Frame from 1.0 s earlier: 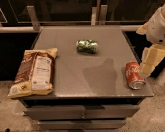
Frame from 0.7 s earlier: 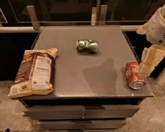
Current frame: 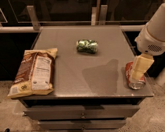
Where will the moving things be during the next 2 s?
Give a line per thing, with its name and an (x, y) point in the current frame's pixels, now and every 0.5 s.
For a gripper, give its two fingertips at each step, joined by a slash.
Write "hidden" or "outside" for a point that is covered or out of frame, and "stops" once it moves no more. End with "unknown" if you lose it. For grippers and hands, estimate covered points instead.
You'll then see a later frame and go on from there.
red Coca-Cola can: (135, 75) (135, 75) (135, 75) (137, 73) (139, 67)
robot gripper: (133, 81)/(136, 41) (129, 88)/(135, 54) (128, 90)/(134, 60) (128, 88)/(135, 62) (131, 79)/(138, 63)

